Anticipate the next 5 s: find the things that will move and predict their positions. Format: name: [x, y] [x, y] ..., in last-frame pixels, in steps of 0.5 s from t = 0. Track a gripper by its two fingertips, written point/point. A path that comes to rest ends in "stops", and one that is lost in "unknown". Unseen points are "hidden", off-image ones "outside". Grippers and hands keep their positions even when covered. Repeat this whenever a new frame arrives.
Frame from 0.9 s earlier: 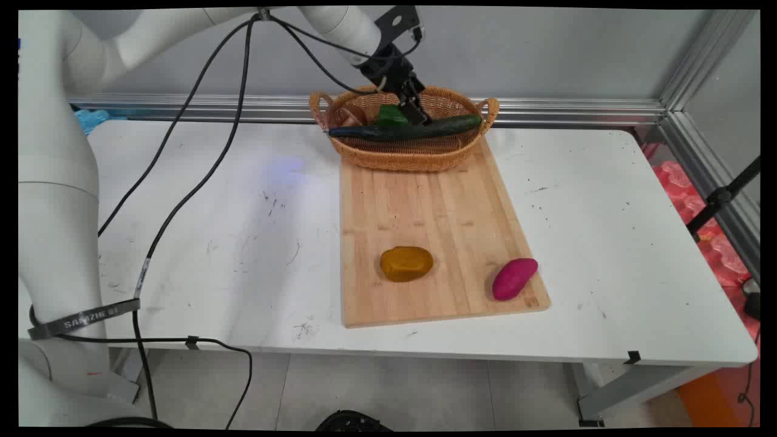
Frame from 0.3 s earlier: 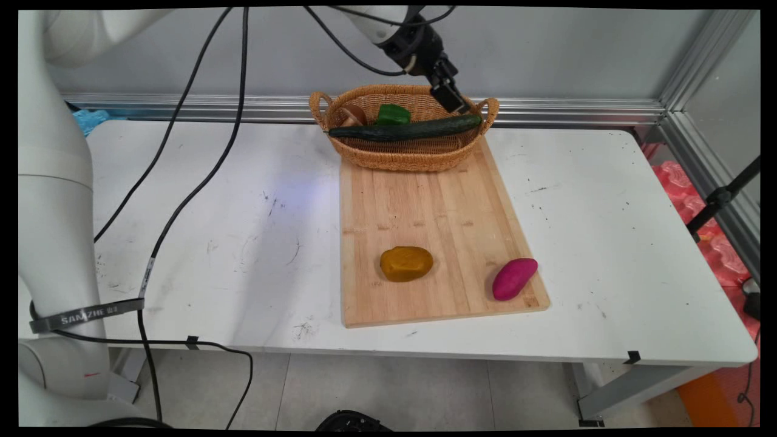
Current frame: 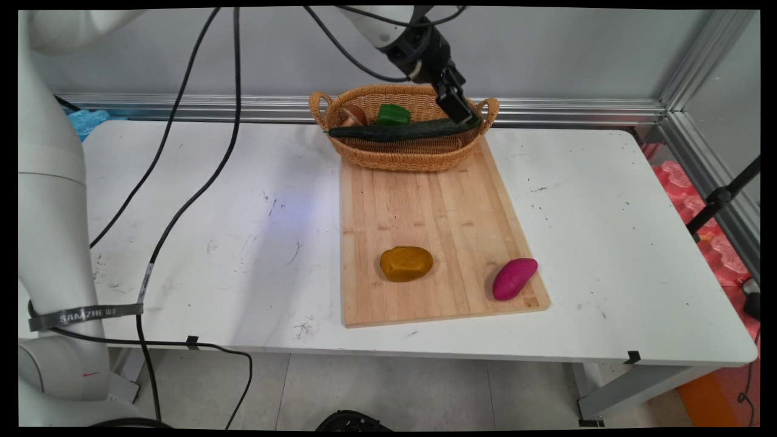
yellow-brown potato: [407, 263] [407, 263] [407, 263] [407, 263] [407, 263] [409, 261] [419, 242] [433, 204] [449, 142] [454, 98] [451, 85]
robot gripper: [471, 125]/[470, 109] [441, 180]/[440, 160] [419, 225]/[419, 202] [409, 257]/[411, 231] [404, 281]/[405, 253] [410, 281]/[410, 253] [420, 262]/[420, 235] [436, 224]/[435, 199] [449, 159]/[450, 138] [454, 116]/[455, 96] [451, 103]/[452, 84]

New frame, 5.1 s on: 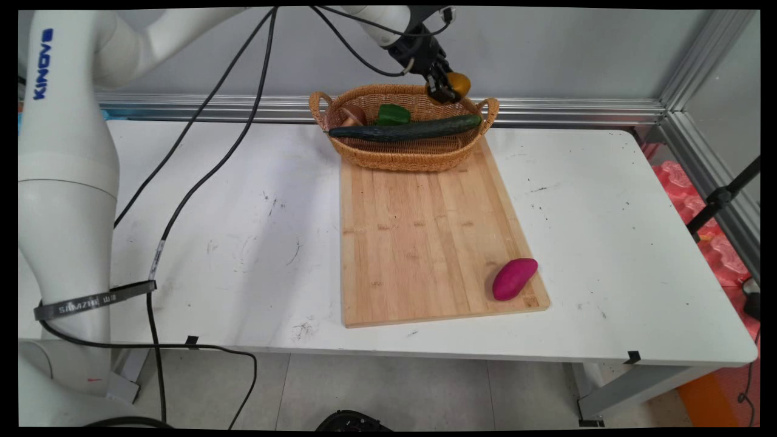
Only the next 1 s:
yellow-brown potato: [450, 85] [442, 94] [438, 101]
robot gripper: [450, 102]/[452, 84] [443, 110]/[443, 91] [438, 115]/[439, 97]

